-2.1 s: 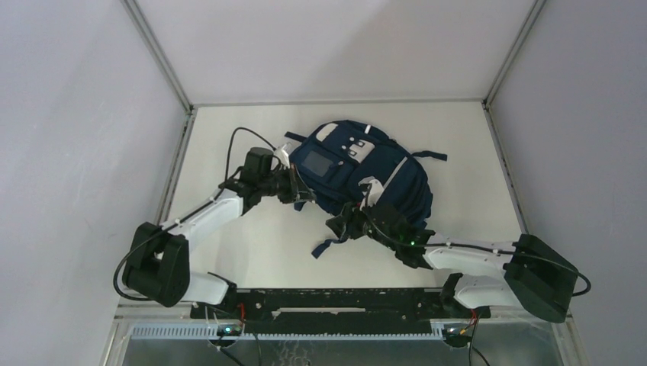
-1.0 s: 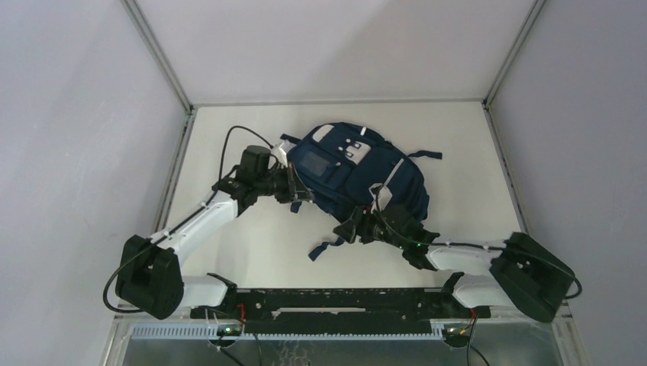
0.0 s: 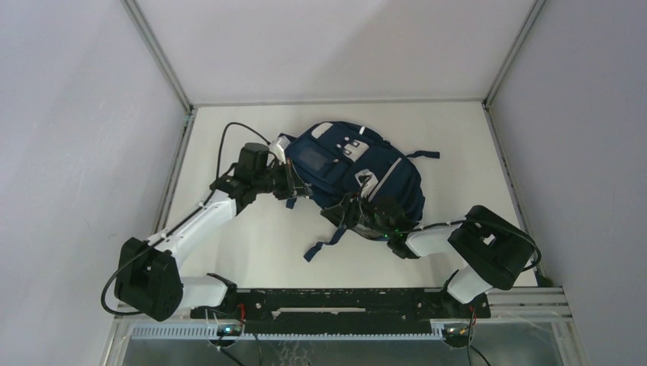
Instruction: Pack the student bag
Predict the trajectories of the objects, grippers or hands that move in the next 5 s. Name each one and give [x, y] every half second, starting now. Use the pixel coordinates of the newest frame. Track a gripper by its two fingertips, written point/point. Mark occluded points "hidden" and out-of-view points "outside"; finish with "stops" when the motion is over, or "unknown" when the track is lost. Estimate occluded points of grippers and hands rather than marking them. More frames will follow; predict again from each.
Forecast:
navy blue backpack: [354, 178] [353, 178] [354, 181] [359, 183] [360, 185] [362, 184] [363, 183] [364, 180] stops
robot's left gripper: [312, 192]/[312, 192] [308, 191]/[308, 191] [306, 195]/[306, 195] [302, 188]/[302, 188] [313, 198]/[313, 198] [315, 220]/[331, 223] [315, 237]/[333, 237] [321, 224]/[321, 224] [331, 216]/[331, 216] stops
robot's right gripper: [321, 210]/[327, 208] [323, 206]/[323, 206] [332, 214]/[332, 214] [353, 226]/[353, 226] [357, 224]/[362, 223] [352, 240]/[355, 241] [355, 243]/[357, 244] [346, 239]/[348, 240] [357, 219]/[360, 221] stops

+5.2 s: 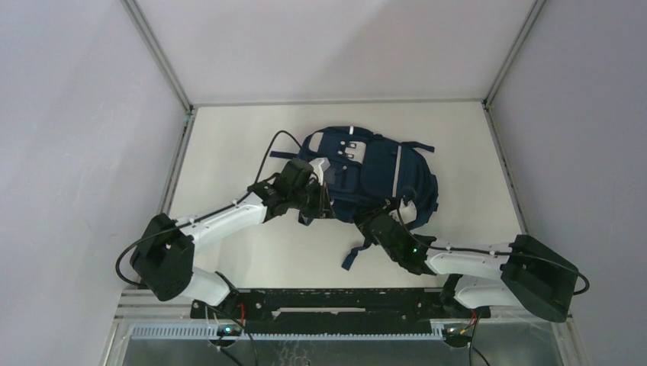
navy blue backpack: [368, 178] [368, 178] [368, 178] [368, 178] [368, 178] [364, 177] [353, 177] [347, 175] stops
robot's left gripper: [335, 216]/[335, 216] [334, 216]/[334, 216] [333, 211]/[333, 211] [333, 211]/[333, 211] [333, 212]/[333, 212] [324, 203]/[324, 203] [301, 193]/[301, 193] [283, 165]/[300, 157] [314, 211]/[330, 207] [325, 223]/[339, 215] [330, 224]/[338, 219]
robot's right gripper: [355, 216]/[357, 219] [352, 217]/[352, 217] [370, 218]/[370, 218] [366, 224]/[369, 225] [359, 221]/[364, 223] [375, 220]/[375, 220] [393, 230]/[393, 230] [365, 236]/[365, 236] stops

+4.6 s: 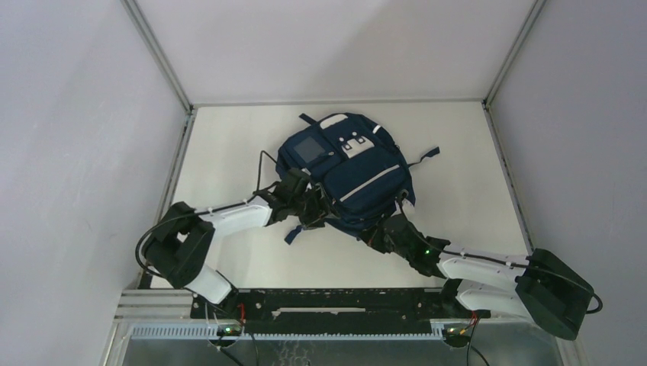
navy blue backpack: [347, 174] [346, 174] [337, 175] [333, 176] [333, 176] [333, 176] [331, 175] stops
robot's left gripper: [325, 224]/[339, 216] [334, 221]/[336, 220] [301, 208]/[301, 208] [275, 196]/[286, 188] [287, 210]/[304, 202] [302, 226]/[315, 219] [306, 222]/[306, 222] [276, 210]/[276, 210] [298, 205]/[315, 210] [320, 216]/[335, 225] [332, 209]/[345, 220]
robot's right gripper: [360, 236]/[360, 236] [361, 236]/[361, 236] [377, 227]/[377, 227] [365, 232]/[367, 233] [329, 233]/[338, 233] [329, 237]/[337, 237] [334, 233]/[334, 233] [357, 229]/[357, 229] stops

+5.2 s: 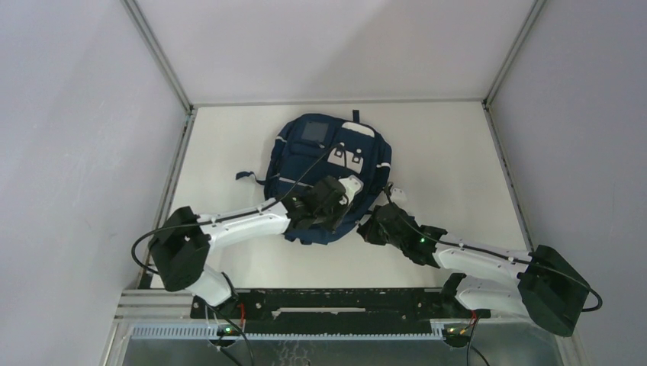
navy blue backpack: [328, 178] [328, 179] [328, 180] [330, 182] [331, 182] [338, 181] [346, 180] stops
robot's left gripper: [335, 218]/[340, 222] [329, 218]/[329, 218] [322, 213]/[322, 213] [319, 210]/[332, 217] [274, 201]/[286, 195] [325, 220]/[337, 218] [304, 204]/[319, 204] [307, 204]/[320, 207] [317, 206]/[323, 207] [321, 201]/[321, 201] [320, 196]/[320, 196]
robot's right gripper: [361, 229]/[361, 229] [372, 217]/[372, 217] [377, 203]/[377, 203] [397, 198]/[404, 201] [355, 215]/[364, 216] [378, 205]/[387, 208] [387, 195]/[397, 197] [381, 204]/[391, 205] [377, 210]/[387, 211] [365, 218]/[376, 217] [359, 216]/[374, 216]

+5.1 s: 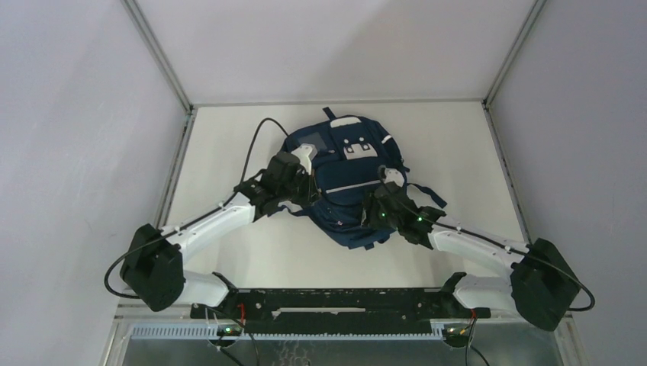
robot's left gripper: [320, 196]/[320, 196] [319, 194]/[319, 194] [315, 197]/[321, 198] [307, 213]/[324, 210] [322, 212]/[332, 206] [327, 207]/[330, 205] [331, 205]/[331, 205] [341, 199]/[341, 199] [342, 201]/[342, 201] stops
robot's right gripper: [359, 216]/[374, 216] [369, 213]/[382, 220] [369, 207]/[369, 207] [368, 201]/[368, 201] [368, 198]/[368, 198] [368, 198]/[368, 198] [373, 198]/[378, 200] [351, 209]/[360, 215] [344, 210]/[352, 219] [341, 213]/[348, 221] [347, 220]/[347, 220]

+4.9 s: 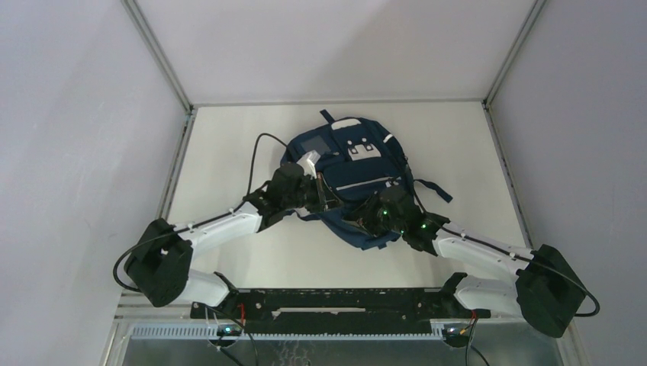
navy blue backpack: [351, 182] [350, 182] [345, 185] [341, 186] [341, 186] [341, 186] [341, 186] [338, 186] stops
robot's left gripper: [343, 204]/[343, 204] [335, 198]/[335, 198] [319, 198]/[319, 198] [313, 197]/[313, 197] [313, 197]/[313, 197] [313, 198]/[313, 198] [313, 199]/[313, 199] [313, 200]/[313, 200] [301, 195]/[301, 195] stops
robot's right gripper: [346, 218]/[346, 219] [361, 217]/[361, 217] [381, 220]/[381, 220] [338, 228]/[347, 227] [324, 220]/[333, 218] [330, 225]/[334, 224] [332, 226]/[333, 225] [338, 224]/[338, 224] [382, 233]/[382, 233] [349, 228]/[353, 228] [320, 229]/[327, 228]

